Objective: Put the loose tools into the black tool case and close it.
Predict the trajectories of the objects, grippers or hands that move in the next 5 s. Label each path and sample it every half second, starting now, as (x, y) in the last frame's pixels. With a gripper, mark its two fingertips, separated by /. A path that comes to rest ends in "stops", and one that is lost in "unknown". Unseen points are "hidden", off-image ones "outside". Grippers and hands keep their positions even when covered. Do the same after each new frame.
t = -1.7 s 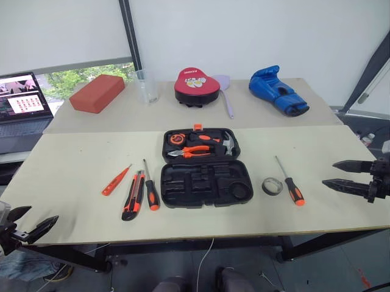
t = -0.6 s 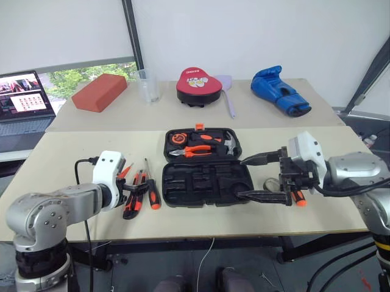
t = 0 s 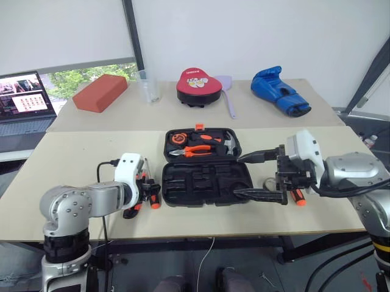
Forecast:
black and orange screwdriver: (152, 190) (155, 166) (158, 143) (184, 151) (195, 166) (196, 166) (198, 167) (197, 168) (194, 167) stops
black and orange screwdriver: (292, 186) (292, 186) (292, 186) (292, 186) (292, 186) (292, 186) (292, 186) (292, 186) (286, 184) (257, 173) (229, 163)
left gripper: (151, 186)/(160, 187) (157, 162)/(160, 168) (163, 138)/(159, 149) (185, 150)/(183, 157) (190, 163)/(188, 172) (194, 159)/(192, 167) (199, 158)/(198, 162) (193, 153)/(193, 163) (177, 147)/(175, 171) (169, 155)/(167, 180) (161, 162)/(159, 189)
right gripper: (238, 159)/(233, 192) (237, 160)/(233, 192) (237, 160)/(232, 192) (243, 160)/(235, 188) (253, 160)/(241, 183) (256, 159)/(243, 182) (257, 159)/(244, 181) (283, 165)/(264, 181) (313, 180)/(292, 188) (281, 171)/(268, 180) (248, 162)/(244, 173)

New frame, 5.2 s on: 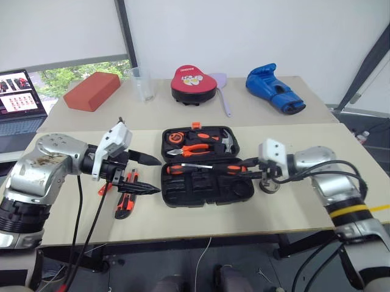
black and orange screwdriver: (221, 168) (218, 171) (217, 172) (214, 172) (213, 172) (218, 173) stops
orange voltage tester pen: (112, 181) (110, 182) (108, 182) (105, 184) (104, 184) (114, 179) (112, 178) (116, 161) (175, 171) (186, 179) (186, 180)
left gripper: (162, 164)/(161, 190) (163, 161)/(162, 188) (164, 161)/(163, 188) (156, 164)/(159, 189) (127, 171)/(138, 191) (83, 177)/(101, 192) (95, 176)/(106, 184) (117, 157)/(121, 163) (172, 167)/(172, 175) (187, 175)/(186, 182) (187, 175)/(185, 185)
right gripper: (238, 163)/(235, 175) (230, 156)/(228, 177) (219, 160)/(218, 173) (210, 163)/(210, 168) (209, 153)/(207, 164) (210, 158)/(208, 186) (215, 159)/(210, 189) (230, 169)/(224, 198) (236, 178)/(231, 208) (236, 175)/(227, 203) (236, 172)/(226, 199)

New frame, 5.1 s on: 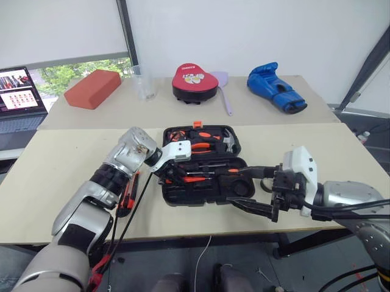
orange and black utility knife: (130, 192) (130, 192) (130, 192) (130, 192) (130, 192) (124, 196) (132, 192) (129, 193) (126, 190) (153, 163) (188, 189)
left gripper: (186, 175)/(184, 185) (186, 165)/(186, 174) (194, 176)/(194, 179) (193, 173)/(193, 176) (192, 175)/(191, 178) (150, 159)/(158, 168) (94, 183)/(113, 191) (121, 192)/(134, 196) (127, 185)/(137, 189) (153, 156)/(158, 167) (190, 181)/(190, 195)
right gripper: (236, 171)/(226, 198) (237, 173)/(226, 200) (237, 171)/(226, 197) (235, 171)/(224, 196) (235, 170)/(223, 195) (229, 164)/(219, 189) (213, 167)/(208, 195) (207, 173)/(202, 202) (208, 173)/(203, 200) (222, 176)/(215, 203) (237, 179)/(229, 206)

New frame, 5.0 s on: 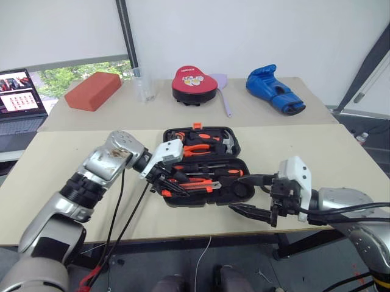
orange and black utility knife: (188, 189) (196, 190) (197, 194) stops
roll of black tape: (270, 184) (270, 184) (270, 184) (270, 184) (270, 184) (270, 184) (270, 184) (272, 185) (253, 182) (249, 185) (244, 188)
left gripper: (190, 181)/(190, 195) (198, 182)/(199, 195) (201, 184)/(202, 203) (197, 190)/(198, 200) (196, 191)/(195, 196) (192, 173)/(192, 184) (185, 159)/(186, 186) (183, 161)/(184, 189) (184, 170)/(182, 198) (176, 171)/(174, 190) (168, 173)/(167, 182)
right gripper: (237, 179)/(229, 206) (242, 175)/(229, 199) (243, 173)/(229, 196) (243, 174)/(229, 197) (244, 175)/(230, 197) (256, 179)/(242, 200) (274, 181)/(258, 198) (267, 185)/(261, 189) (247, 184)/(243, 189) (247, 178)/(245, 182) (248, 172)/(248, 176)

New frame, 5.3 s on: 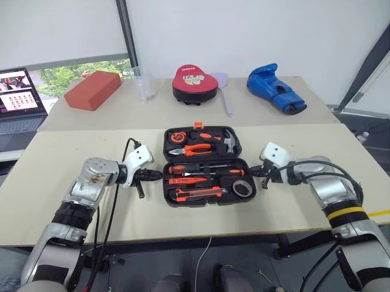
black tool case: (205, 169) (205, 184) (205, 188) (204, 188) (204, 187) (204, 165) (206, 163) (212, 176) (213, 179) stops
black and orange screwdriver: (193, 169) (191, 183) (191, 187) (190, 187) (190, 187) (190, 173) (190, 165) hidden hidden hidden hidden
black and orange screwdriver: (219, 173) (220, 189) (220, 194) (218, 194) (218, 193) (217, 179) (216, 170) hidden hidden hidden hidden
orange voltage tester pen: (188, 181) (185, 197) (186, 202) (184, 202) (184, 202) (184, 186) (185, 178) hidden hidden hidden hidden
orange and black utility knife: (197, 194) (194, 214) (194, 218) (193, 218) (193, 217) (193, 201) (193, 191) hidden hidden hidden hidden
roll of black tape: (242, 189) (244, 208) (245, 213) (243, 212) (243, 211) (240, 196) (239, 186) hidden hidden hidden hidden
left gripper: (163, 174)/(162, 177) (159, 192)/(158, 196) (148, 173)/(157, 181) (151, 156)/(165, 162) (156, 156)/(161, 160) (158, 140)/(160, 143) (149, 140)/(157, 146) (143, 141)/(153, 149) (159, 154)/(162, 160) (179, 156)/(179, 159) (198, 163)/(198, 166)
right gripper: (249, 169)/(250, 173) (251, 185)/(252, 189) (258, 173)/(250, 185) (253, 154)/(242, 165) (241, 152)/(237, 158) (241, 138)/(241, 142) (258, 141)/(251, 148) (254, 184)/(248, 193) (241, 199)/(240, 204) (245, 199)/(245, 201) (243, 199)/(243, 201)

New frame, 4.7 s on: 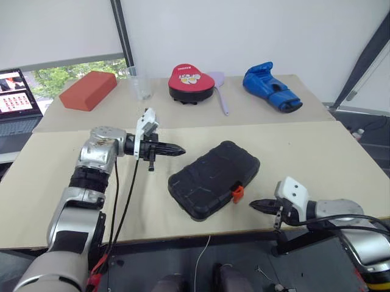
left gripper: (185, 150)/(185, 153) (207, 172)/(206, 174) (210, 176)/(210, 178) (211, 176)/(211, 178) (212, 176)/(212, 178) (214, 176)/(214, 179) (214, 175)/(214, 178) (213, 175)/(213, 178) (214, 176)/(214, 178) stops
right gripper: (250, 203)/(249, 205) (239, 196)/(239, 199) (238, 185)/(238, 188) (243, 187)/(243, 190) (242, 181)/(242, 184) (244, 189)/(245, 192) (248, 198)/(248, 200) (247, 193)/(247, 196) (245, 193)/(245, 196) (243, 193)/(242, 196) (241, 189)/(241, 191)

